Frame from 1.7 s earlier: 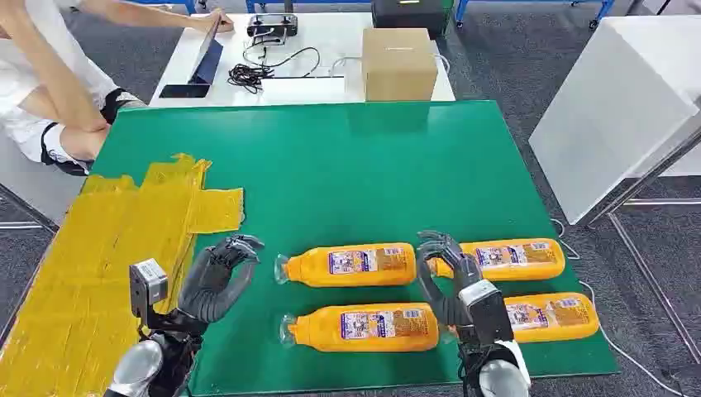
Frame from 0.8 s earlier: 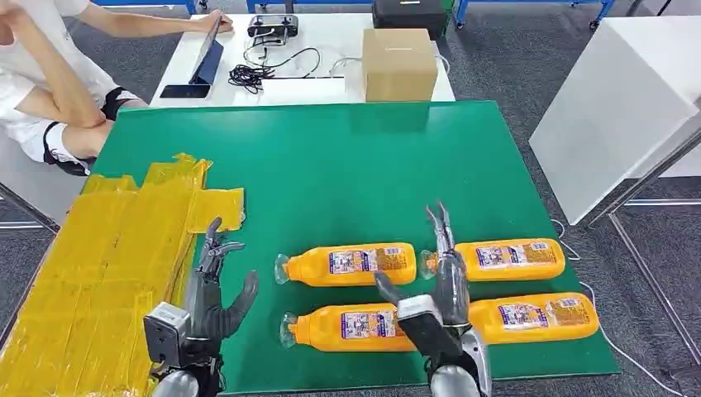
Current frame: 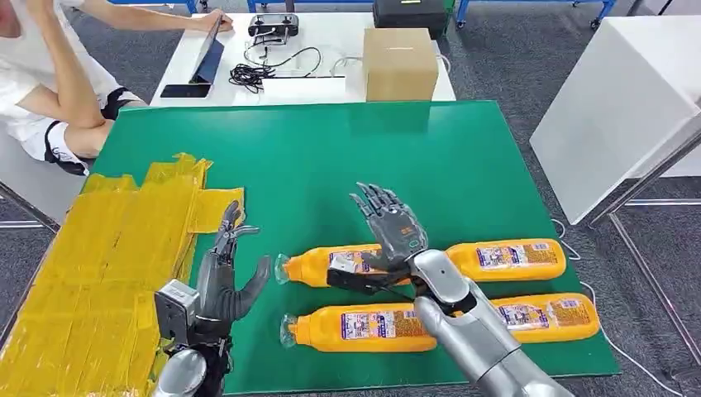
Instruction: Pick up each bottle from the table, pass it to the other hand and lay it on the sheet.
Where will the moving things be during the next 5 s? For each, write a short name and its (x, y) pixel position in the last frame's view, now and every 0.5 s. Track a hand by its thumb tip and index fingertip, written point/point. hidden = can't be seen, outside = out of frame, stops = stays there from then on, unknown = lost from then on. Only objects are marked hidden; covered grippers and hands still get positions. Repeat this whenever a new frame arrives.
orange detergent bottle: (348, 265) (348, 265) (348, 265) (349, 263) (348, 258) (347, 253) (349, 250) (357, 222) (365, 202) stops
left robot hand: (266, 258)/(259, 229) (264, 260)/(257, 233) (262, 263)/(255, 237) (261, 264)/(255, 239) (263, 262)/(256, 237) (268, 259)/(260, 234) (274, 257)/(265, 232) (280, 260)/(273, 233) (286, 255)/(283, 231) (291, 244)/(293, 226) (297, 240)/(299, 222)
right robot hand: (367, 259)/(352, 195) (361, 268)/(348, 203) (355, 278)/(344, 212) (361, 284)/(355, 220) (369, 283)/(364, 225) (372, 278)/(363, 228) (377, 272)/(365, 227) (375, 251)/(383, 209) (370, 239)/(393, 199) (366, 240)/(393, 199) (361, 241)/(390, 200)

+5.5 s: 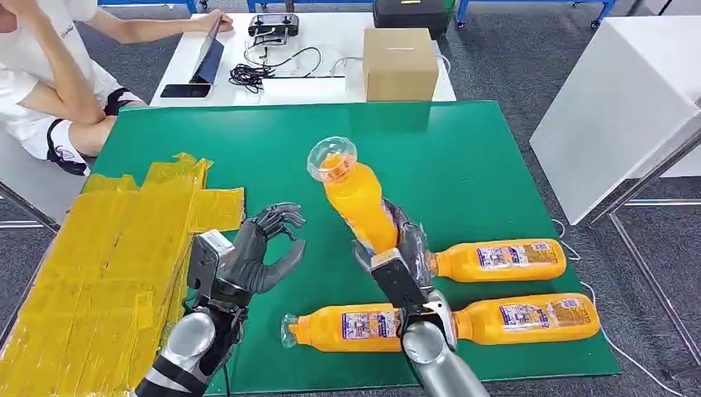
orange detergent bottle: (359, 204) (346, 210) (325, 214) (297, 221) (269, 228) (235, 213) (167, 193) (147, 201) (167, 222) (186, 243) (183, 245)
left robot hand: (302, 241)/(303, 220) (315, 261)/(296, 201) (321, 263)/(298, 204) (310, 254)/(291, 202) (299, 245)/(285, 200) (266, 237)/(258, 187) (202, 220)/(203, 167) (188, 219)/(185, 172) (204, 233)/(200, 193) (219, 248)/(215, 215) (223, 248)/(215, 203)
right robot hand: (356, 243)/(384, 202) (346, 249)/(371, 206) (332, 254)/(349, 208) (314, 264)/(321, 212) (296, 274)/(294, 216) (306, 266)/(322, 200) (339, 251)/(387, 177) (359, 247)/(415, 175) (359, 246)/(412, 175) (359, 246)/(409, 174) (349, 257)/(389, 184)

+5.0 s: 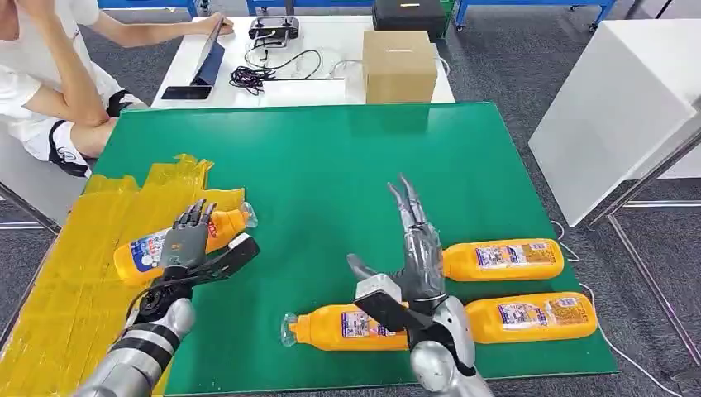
orange detergent bottle: (183, 245) (183, 245) (183, 246) (183, 246) (183, 246) (183, 246) (183, 246) (183, 246) (203, 177) (223, 98) (229, 76)
orange detergent bottle: (363, 328) (363, 327) (363, 327) (361, 318) (358, 307) (376, 273) (408, 221) (411, 218) (371, 220) (296, 237) (255, 245)
left robot hand: (223, 248)/(215, 203) (234, 247)/(209, 192) (245, 246)/(204, 181) (253, 249)/(207, 182) (261, 253)/(211, 186) (265, 260)/(220, 193) (277, 277)/(248, 211) (288, 289)/(275, 224) (294, 286)/(285, 220) (293, 278)/(283, 207) (284, 268)/(277, 205)
right robot hand: (349, 257)/(389, 184) (365, 300)/(373, 235) (380, 344)/(358, 285) (382, 344)/(356, 291) (380, 333)/(357, 286) (386, 304)/(387, 257) (399, 261)/(436, 214) (398, 258)/(438, 211) (366, 261)/(398, 211) (307, 281)/(323, 222) (274, 297)/(281, 229)
human hand on the left: outside outside outside outside outside outside outside outside (189, 143)/(202, 170) (210, 103)/(235, 127) outside

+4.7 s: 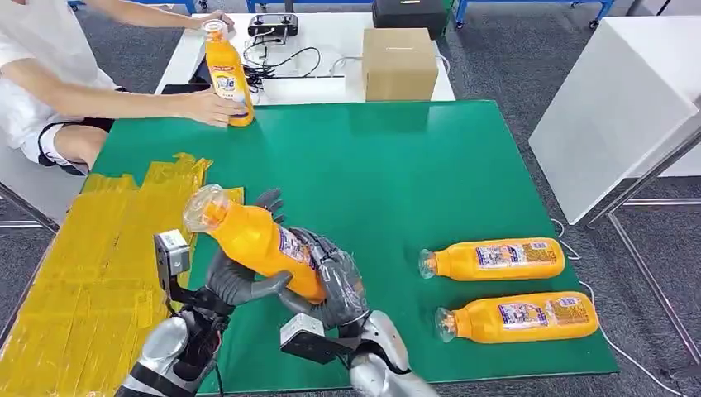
orange detergent bottle: (262, 247) (250, 244) (234, 235) (194, 211) (185, 215) (191, 249) (180, 249) stops
left robot hand: (290, 274)/(280, 201) (280, 265)/(274, 208) (265, 249)/(256, 206) (237, 219)/(204, 190) (209, 237)/(208, 188) (215, 261)/(210, 219) (202, 257)/(191, 211) (198, 252)/(183, 207) (214, 249)/(180, 197) (229, 246)/(177, 186) (241, 242)/(194, 181)
right robot hand: (279, 292)/(289, 229) (271, 300)/(276, 229) (270, 309)/(276, 232) (286, 303)/(312, 228) (358, 263)/(423, 196) (405, 252)/(470, 191) (436, 272)/(450, 208) (463, 283)/(462, 217) (498, 283)/(505, 220) (533, 283)/(549, 224) (517, 279)/(515, 220)

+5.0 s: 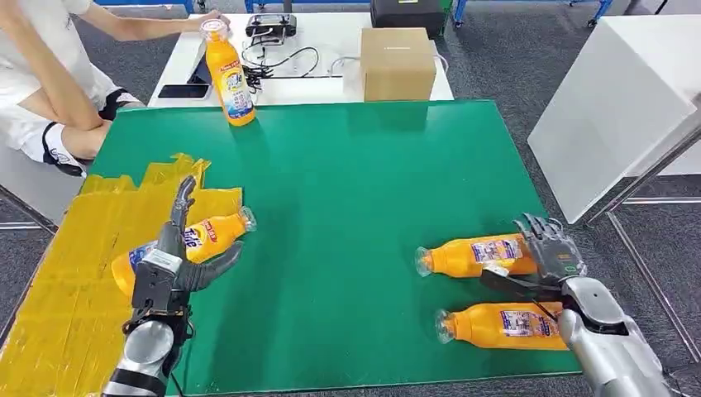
orange detergent bottle: (183, 248) (183, 248) (181, 247) (181, 221) (185, 155) (188, 90) stops
orange detergent bottle: (491, 256) (478, 247) (472, 238) (460, 225) (439, 207) (418, 189) (308, 221) (288, 224) (275, 226) (269, 230) (262, 234)
left robot hand: (241, 242)/(194, 181) (250, 241)/(205, 180) (252, 245)/(208, 185) (261, 251)/(221, 188) (280, 259)/(251, 191) (300, 267)/(280, 193) (298, 256)/(274, 183) (292, 262)/(259, 194) (288, 266)/(254, 202) (287, 266)/(261, 205) (285, 266)/(269, 208)
right robot hand: (517, 279)/(515, 220) (487, 270)/(479, 226) (482, 264)/(476, 219) (463, 253)/(469, 214) (424, 236)/(456, 211) (386, 218)/(444, 208) (301, 260)/(340, 217) (289, 270)/(319, 221) (282, 275)/(303, 225) (277, 280)/(297, 227) (272, 285)/(291, 229)
human hand on the left: outside (162, 115)/(176, 136) (154, 173)/(167, 194) (154, 191)/(168, 211) (166, 146)/(187, 165) (179, 102)/(205, 118) (127, 49)/(135, 59) outside outside outside outside

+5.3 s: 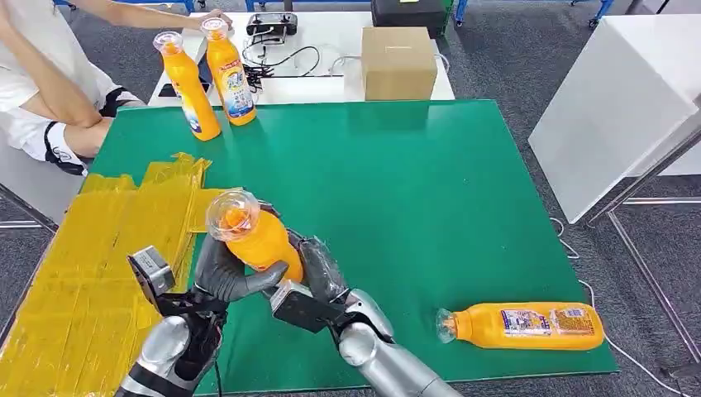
orange detergent bottle: (259, 237) (250, 224) (198, 232) (168, 250) (169, 251) (169, 245) (169, 243) (169, 243) (158, 209) (152, 153) (153, 97)
left robot hand: (285, 265)/(274, 209) (282, 246)/(253, 198) (240, 244)/(223, 202) (215, 259)/(213, 218) (219, 263)/(216, 216) (222, 258)/(210, 203) (223, 246)/(178, 193) (234, 243)/(184, 191) (245, 244)/(198, 188) (251, 245)/(204, 188) (251, 246)/(204, 190)
right robot hand: (269, 287)/(287, 230) (278, 292)/(301, 221) (334, 278)/(375, 206) (379, 264)/(434, 195) (387, 272)/(437, 202) (406, 299)/(438, 228) (498, 353)/(502, 281) (551, 357)/(557, 286) (545, 358)/(546, 293) (537, 355)/(534, 297) (537, 349)/(534, 296)
human hand on the left: outside outside outside outside outside outside outside (129, 208)/(126, 234) (119, 178)/(127, 207) (126, 140)/(144, 166) (150, 111)/(173, 128)

